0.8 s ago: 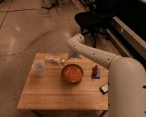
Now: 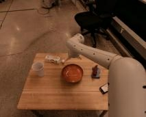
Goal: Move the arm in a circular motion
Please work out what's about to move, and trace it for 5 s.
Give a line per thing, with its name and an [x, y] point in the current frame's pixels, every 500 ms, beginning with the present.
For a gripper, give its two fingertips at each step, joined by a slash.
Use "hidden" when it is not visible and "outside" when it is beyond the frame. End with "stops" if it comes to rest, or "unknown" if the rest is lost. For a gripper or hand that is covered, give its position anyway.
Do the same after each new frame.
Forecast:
robot's right gripper: [78, 59]/[65, 61] [78, 59]/[65, 61] [78, 59]/[65, 61] [78, 58]/[65, 60] [89, 56]/[76, 56] [98, 64]/[84, 62] [101, 75]/[85, 72] [95, 86]/[78, 85] [81, 87]/[63, 90] [68, 80]/[51, 86] [64, 69]/[50, 76]

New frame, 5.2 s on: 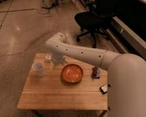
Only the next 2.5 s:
robot's right gripper: [66, 64]/[52, 71] [68, 54]/[55, 60] [80, 52]/[67, 55] [91, 54]/[77, 55] [98, 59]/[84, 58] [99, 68]/[84, 66]

